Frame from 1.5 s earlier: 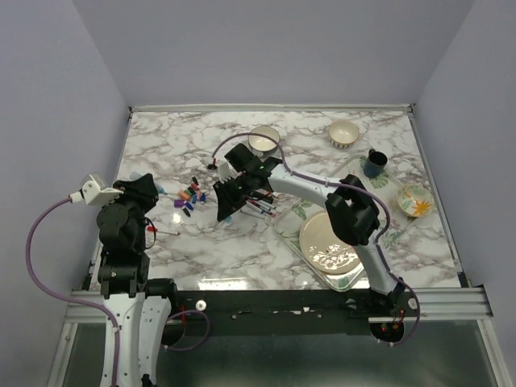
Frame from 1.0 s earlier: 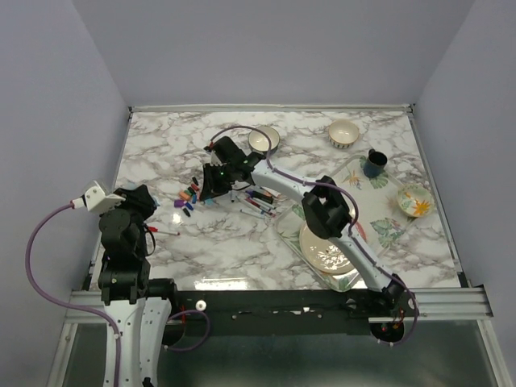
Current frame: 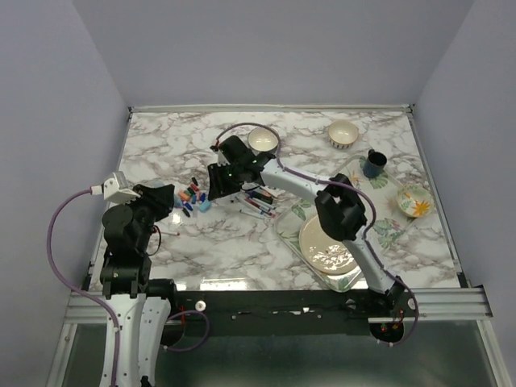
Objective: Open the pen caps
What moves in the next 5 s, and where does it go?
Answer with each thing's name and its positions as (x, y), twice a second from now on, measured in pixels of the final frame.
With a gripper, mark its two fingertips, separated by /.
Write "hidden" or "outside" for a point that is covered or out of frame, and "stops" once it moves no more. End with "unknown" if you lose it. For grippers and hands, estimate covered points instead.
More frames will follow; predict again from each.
light blue highlighter body: hidden hidden hidden (242, 222) (251, 215) stops
thin white pen with red tip: (164, 232) (164, 232) (164, 232) (164, 232) (164, 232) hidden hidden hidden hidden hidden (236, 199)
red pen cap: (152, 229) (152, 229) (152, 229) (152, 229) (152, 229) hidden hidden hidden hidden hidden (233, 185)
robot's left gripper: (168, 187)/(172, 185) (214, 205)/(218, 203) (226, 227)/(230, 224) (230, 217)/(237, 207) (207, 213)/(217, 198) (172, 245)/(183, 222) (169, 238)/(174, 228) (173, 233)/(175, 229) (174, 231)/(174, 231) (185, 209)/(185, 209) (245, 211)/(245, 211)
robot's right gripper: (210, 198)/(220, 195) (261, 189)/(266, 176) (286, 186)/(291, 173) (288, 185)/(291, 172) (290, 185)/(293, 171) (290, 187)/(293, 173) (292, 187)/(294, 173) (293, 186)/(295, 172) (294, 185)/(296, 171) (295, 188)/(296, 174) (290, 190)/(292, 179)

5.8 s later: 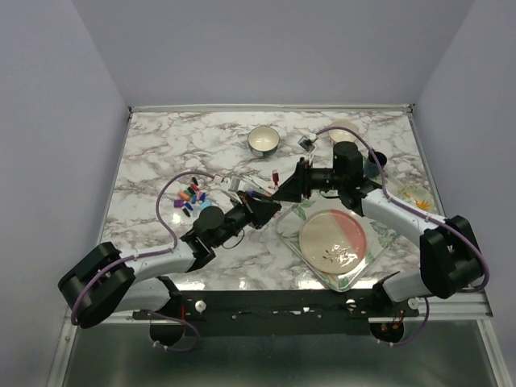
thin white pen with red tip: (277, 190) (279, 190) hidden hidden hidden hidden (256, 231) hidden hidden (250, 223) (250, 223)
red pen cap: (276, 177) (277, 177) hidden hidden hidden hidden hidden hidden (184, 223) stops
robot's left gripper: (280, 204)/(280, 204) (271, 197)/(283, 201) (266, 180)/(277, 180) (276, 177)/(281, 177) (239, 154)/(240, 153) (192, 186)/(193, 185) (185, 228)/(186, 227) (183, 231)/(184, 228) (177, 224)/(184, 211) (171, 215)/(183, 194) (181, 187)/(199, 173)
robot's right gripper: (272, 196)/(276, 191) (271, 195)/(271, 195) (268, 201)/(268, 201) (268, 202)/(268, 202) (257, 203)/(257, 203) (253, 213)/(253, 213) (244, 237)/(244, 237) (248, 228)/(250, 222) (251, 221)/(253, 212) (255, 207)/(258, 198) (313, 156)/(322, 148)

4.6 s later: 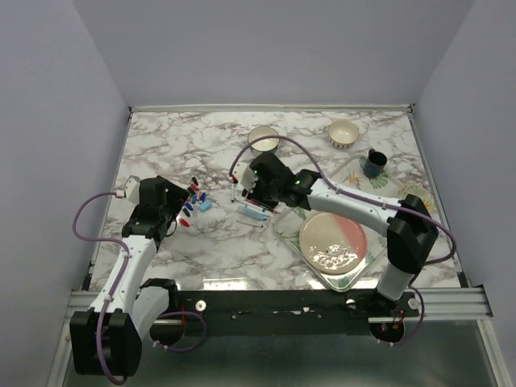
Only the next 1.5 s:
robot's left gripper: (172, 212)/(185, 191) (179, 178)/(199, 167) (165, 181)/(192, 179) (160, 183)/(187, 181)
robot's right gripper: (261, 199)/(264, 191) (335, 149)/(349, 139) (386, 155)/(420, 150) (406, 164)/(439, 172)

